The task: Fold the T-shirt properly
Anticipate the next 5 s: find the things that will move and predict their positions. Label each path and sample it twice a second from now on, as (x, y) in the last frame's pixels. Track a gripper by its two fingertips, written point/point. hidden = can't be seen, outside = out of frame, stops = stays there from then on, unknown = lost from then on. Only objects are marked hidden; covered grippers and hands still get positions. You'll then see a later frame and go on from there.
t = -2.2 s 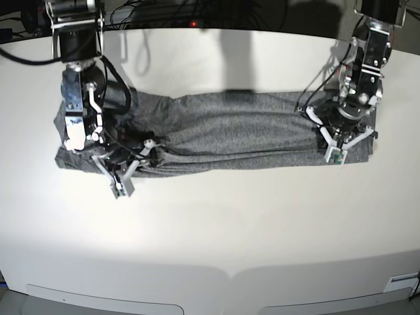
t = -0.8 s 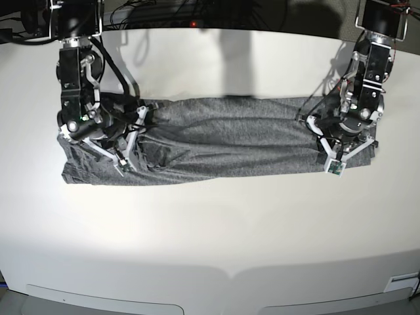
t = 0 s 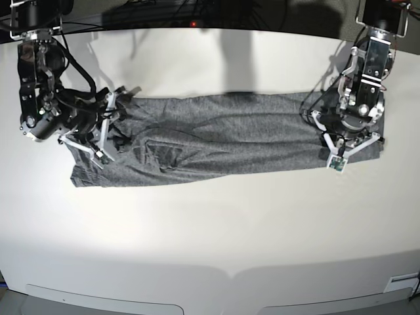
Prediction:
grey T-shirt: (215, 137) (216, 135) (217, 135) (217, 135) (217, 135) (217, 135) (217, 135) (216, 135) (201, 136) (190, 137) (186, 137)
robot's left gripper: (329, 136)/(323, 133) (347, 172)/(340, 168) (389, 162)/(371, 152) (394, 147)/(375, 142) (405, 138)/(390, 136) (383, 121)/(373, 124) (366, 115)/(357, 118) (362, 121)/(361, 121) (329, 140)/(328, 139) (271, 144)/(270, 144) (243, 144)/(242, 144)
robot's right gripper: (126, 123)/(116, 133) (129, 126)/(119, 136) (131, 121)/(120, 130) (140, 122)/(126, 134) (139, 119)/(126, 131) (143, 119)/(130, 131) (143, 119)/(130, 131) (144, 120)/(130, 133) (169, 169)/(153, 180) (158, 209)/(141, 215) (158, 208)/(141, 214)

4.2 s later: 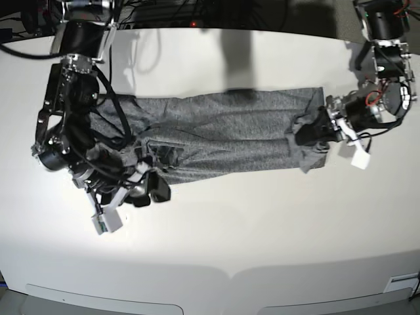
grey T-shirt: (193, 136) (189, 137) (184, 137) (180, 138) (180, 138) (180, 138) (180, 138) (182, 138) (188, 138) (215, 138) (231, 136)
robot's left gripper: (300, 140)/(299, 140) (258, 144)/(256, 144) (235, 142)/(231, 142) (187, 149)/(178, 144) (191, 187)/(181, 176) (203, 211)/(194, 201) (201, 215)/(192, 204) (204, 213)/(195, 203) (269, 170)/(268, 169) (286, 133)/(285, 133) (286, 130)/(286, 130)
robot's right gripper: (164, 202)/(147, 209) (158, 208)/(141, 214) (158, 207)/(141, 213) (158, 207)/(141, 213) (110, 219)/(92, 221) (66, 171)/(44, 173) (68, 155)/(51, 150) (98, 157)/(82, 154) (105, 156)/(104, 156) (149, 182)/(148, 182) (227, 176)/(226, 177)

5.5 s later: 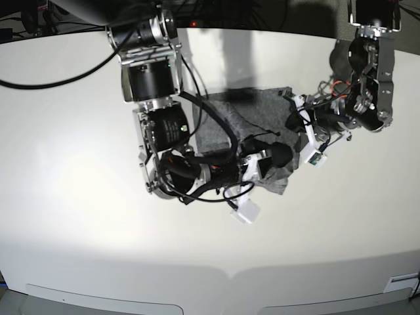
grey T-shirt: (246, 135) (251, 135) (251, 133) (250, 133) (248, 131) (251, 124) (262, 111) (264, 88) (264, 83) (265, 84) (260, 96)
robot's left gripper: (286, 123)/(286, 123) (329, 139)/(329, 139) (333, 151)/(333, 151) (274, 127)/(273, 127) (256, 109)/(256, 109) (281, 105)/(280, 105) (300, 135)/(300, 135) (304, 136)/(304, 135) (318, 142)/(318, 141) (284, 70)/(284, 70) (279, 92)/(278, 92)
robot's right gripper: (288, 171)/(287, 171) (304, 174)/(297, 179) (281, 202)/(271, 208) (258, 205)/(248, 214) (244, 184)/(234, 193) (227, 146)/(218, 153) (222, 111)/(214, 117) (231, 81)/(223, 90) (233, 115)/(225, 124) (232, 157)/(223, 166) (247, 154)/(238, 164)

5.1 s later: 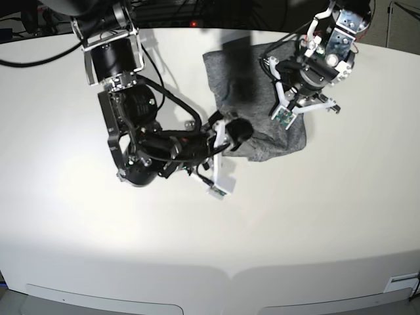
grey T-shirt: (259, 98) (259, 102) (259, 104) (257, 107) (256, 111) (256, 112) (256, 113) (261, 128) (282, 142) (302, 143) (303, 147)
robot's left gripper: (279, 94)/(278, 94) (279, 94)/(278, 94) (279, 94)/(278, 94) (279, 94)/(279, 94) (279, 95)/(278, 94) (281, 127)/(281, 127) (259, 135)/(258, 135) (237, 85)/(237, 84) (263, 103)/(263, 103) (292, 110)/(287, 103) (311, 180)/(288, 166)
robot's right gripper: (251, 141)/(242, 152) (251, 143)/(243, 155) (268, 175)/(259, 188) (263, 150)/(255, 162) (270, 204)/(259, 215) (187, 239)/(174, 246) (116, 220)/(104, 224) stops

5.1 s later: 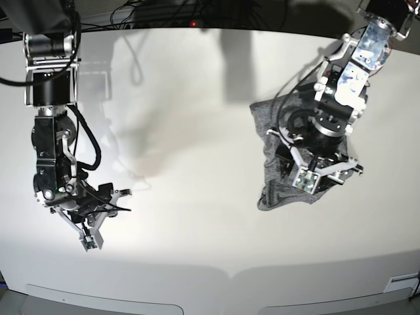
grey T-shirt: (302, 148) (301, 148) (301, 148) (301, 148) (300, 150) (296, 151) (295, 143) (293, 138) stops
robot's left gripper: (305, 188)/(280, 175) (299, 198)/(276, 189) (309, 177)/(288, 172) (303, 180)/(281, 175) (307, 183)/(284, 181) (300, 188)/(277, 186) (290, 163)/(267, 158) (281, 159)/(258, 152) (291, 189)/(268, 177) (323, 205)/(296, 193) (372, 128)/(347, 116)
robot's right gripper: (117, 219)/(104, 223) (116, 212)/(104, 215) (117, 211)/(104, 215) (117, 211)/(104, 215) (117, 211)/(104, 215) (117, 211)/(104, 215) (117, 211)/(104, 215) (117, 211)/(104, 215) (122, 221)/(110, 224) (125, 204)/(113, 209) (93, 155)/(80, 161)

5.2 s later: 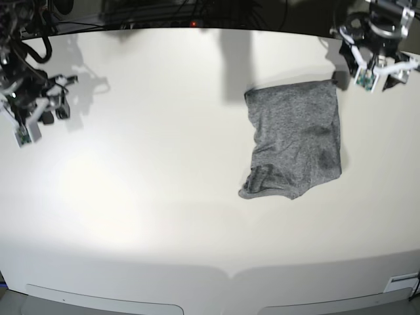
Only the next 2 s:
robot's left gripper: (375, 86)/(351, 73) (397, 20)/(374, 8) outside outside outside
robot's right gripper: (70, 124)/(56, 131) (28, 51)/(14, 56) outside outside outside

